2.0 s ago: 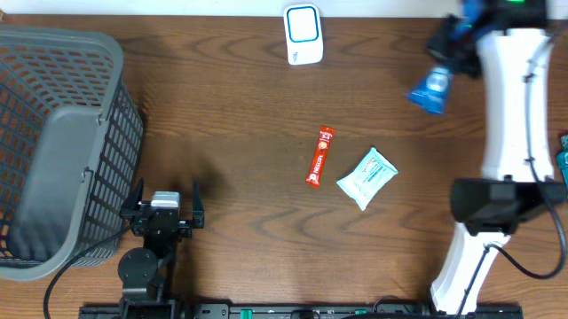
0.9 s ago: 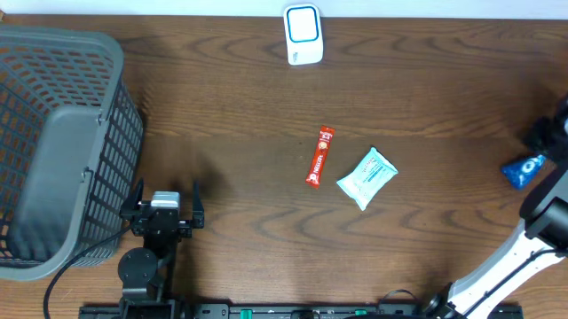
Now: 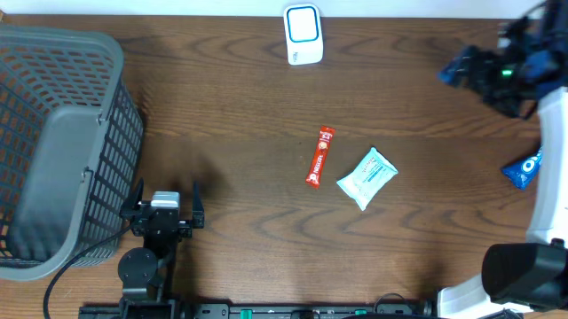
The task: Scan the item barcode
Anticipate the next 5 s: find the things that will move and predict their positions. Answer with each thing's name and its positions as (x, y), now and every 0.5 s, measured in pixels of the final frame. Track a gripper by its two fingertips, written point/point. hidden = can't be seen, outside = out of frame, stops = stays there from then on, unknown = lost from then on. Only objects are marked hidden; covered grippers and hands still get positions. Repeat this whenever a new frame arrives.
pale mint wipes packet: (367, 178) (367, 178) (367, 178) (350, 171) (322, 160) (293, 148) (263, 145) (256, 144) (291, 138) (293, 58) (295, 9)
robot's right gripper: (438, 73)/(477, 95) (345, 119)/(381, 140) (348, 149)/(372, 165) (355, 163)/(377, 176) (370, 176)/(371, 176) (293, 143)/(293, 143) (258, 141)/(258, 141) (247, 137)/(247, 137) (296, 139)/(296, 139) (293, 51)/(293, 51) outside

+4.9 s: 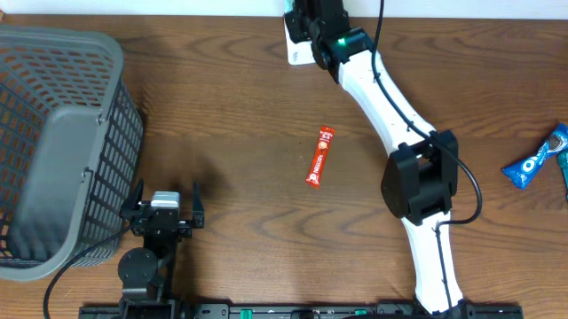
pale mint wipes packet: (295, 9) hidden hidden hidden hidden (517, 144) stops
red Nescafe stick sachet: (319, 157) (319, 157) (319, 157) (319, 157) (319, 157) (319, 157) (319, 157) (319, 157) (319, 157) (318, 156) (319, 186)
robot's right gripper: (298, 1)/(298, 1) (298, 18)/(298, 18) (342, 41)/(342, 41) (470, 62)/(470, 62) (526, 123)/(526, 123) (520, 118)/(535, 129) (416, 79)/(435, 87) (317, 140)/(337, 144) (315, 149)/(332, 152) (317, 146)/(324, 148) (320, 184)/(320, 184)

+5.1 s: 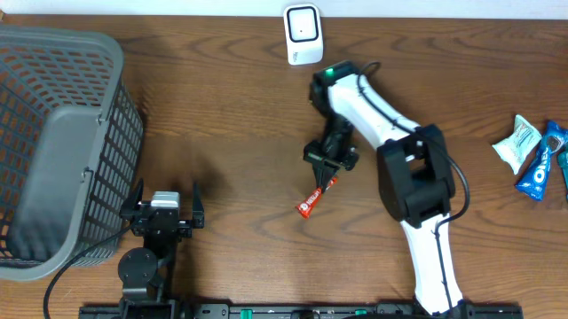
red Nescafe stick sachet: (319, 193) (315, 188) (311, 182) (311, 178) (326, 178) (332, 178) (334, 180) (334, 182) (292, 185) (242, 180) (239, 175)
robot's right gripper: (321, 191)/(321, 191) (278, 165)/(278, 165) (267, 149)/(267, 149) (324, 167)/(325, 167) (335, 166)/(356, 170) (314, 166)/(348, 172) (320, 178)/(340, 183) (338, 188)/(338, 188) (281, 196)/(281, 196) (245, 190)/(245, 190) (241, 186)/(241, 186)

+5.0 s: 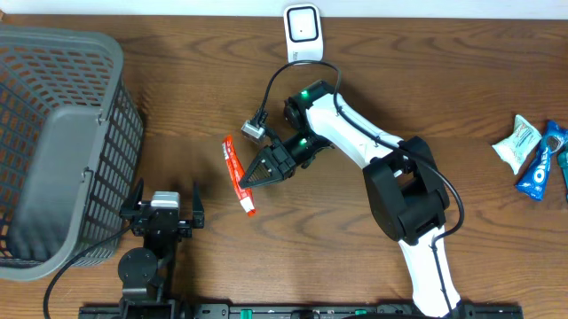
red Nescafe stick sachet: (239, 175) (248, 185) (277, 138) (264, 60) (287, 23) (290, 32) (287, 43) (284, 66) (281, 92) (282, 94) (283, 99)
robot's right gripper: (241, 186)/(241, 186) (251, 195)/(251, 195) (275, 145)/(275, 145) (260, 64)/(260, 64) (280, 22)/(280, 22) (285, 32)/(285, 32) (280, 48)/(280, 48) (281, 53)/(281, 53) (285, 60)/(302, 69) (260, 81)/(286, 94) (279, 83)/(302, 93)

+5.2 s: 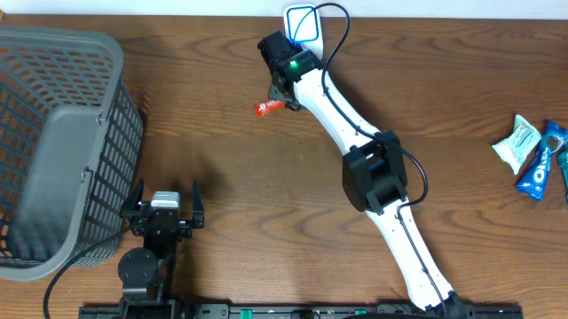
pale mint wipes packet: (517, 144) (517, 144) (517, 144) (517, 144) (528, 152) (546, 166) (564, 181) stops
red Nescafe stick sachet: (283, 101) (304, 122) (357, 123) (451, 120) (502, 130) (518, 144) (533, 158) stops
robot's right gripper: (284, 96)/(309, 102) (305, 113)/(305, 113) (348, 128)/(348, 128) (473, 101)/(473, 101) (528, 140)/(529, 141) (525, 91)/(558, 120) (544, 25)/outside (543, 45)/outside (482, 146)/outside (422, 185)/(495, 160) (402, 179)/(458, 164)

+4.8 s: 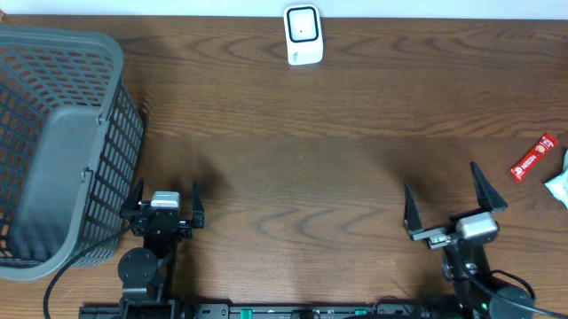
robot's right gripper: (405, 181)/(466, 162) (399, 181)/(450, 171) (401, 184)/(450, 177) stops

